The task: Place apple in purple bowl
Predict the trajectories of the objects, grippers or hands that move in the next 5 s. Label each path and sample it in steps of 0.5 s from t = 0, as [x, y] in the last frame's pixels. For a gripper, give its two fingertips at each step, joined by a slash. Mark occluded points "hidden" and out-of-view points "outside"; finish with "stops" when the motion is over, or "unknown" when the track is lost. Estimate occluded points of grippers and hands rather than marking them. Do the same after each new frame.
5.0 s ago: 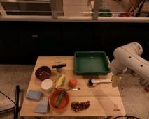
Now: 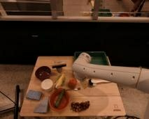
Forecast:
red apple: [73, 83] [73, 83] [73, 83] [73, 83] [73, 83] [73, 83] [73, 83] [72, 83] [72, 84] [73, 82] [75, 79]
robot's right gripper: [85, 88]/[76, 75] [84, 89]/[75, 76] [83, 89]/[74, 77] [83, 89]/[74, 77] [82, 89]/[73, 77] [80, 89]/[70, 77] [79, 89]/[70, 78] [77, 89]/[70, 81] [74, 86]/[72, 84] [74, 84]/[74, 84] [76, 81]/[76, 80]

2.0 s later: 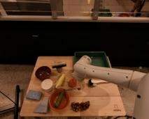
red apple: [73, 83] [73, 83] [73, 83] [72, 83] [72, 84] [73, 82] [75, 79] [73, 78] [71, 78] [69, 78] [67, 77]
robot's right gripper: [82, 89]/[73, 77] [80, 89]/[70, 77] [79, 89]/[70, 78] [77, 89]/[70, 81] [74, 86]/[72, 84] [74, 84]/[74, 84] [76, 81]/[76, 80] [77, 77]/[77, 76] [77, 75]/[77, 74] [73, 75]/[73, 75] [71, 75]/[70, 75]

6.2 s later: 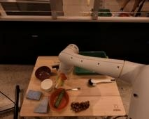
red apple: [63, 77] [60, 76] [58, 75] [54, 73] [48, 71] [43, 70] [42, 70] [42, 70] [44, 71] [45, 74] [43, 75]
robot's right gripper: [65, 78]/[64, 77] [62, 78]/[61, 77] [60, 76]/[60, 76] [56, 75]/[55, 74] [50, 73]/[49, 72] [45, 72]/[44, 72] [47, 72]/[39, 71] [50, 73]/[35, 70] [50, 73]/[35, 70] [50, 72]/[35, 69] [52, 71]/[37, 67]

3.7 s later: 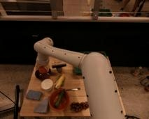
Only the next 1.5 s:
red apple: [42, 70] [44, 72] [44, 74] [43, 75]
robot's right gripper: [50, 73]/[35, 70] [50, 73]/[35, 70] [50, 72]/[35, 68] [54, 70]/[39, 66]

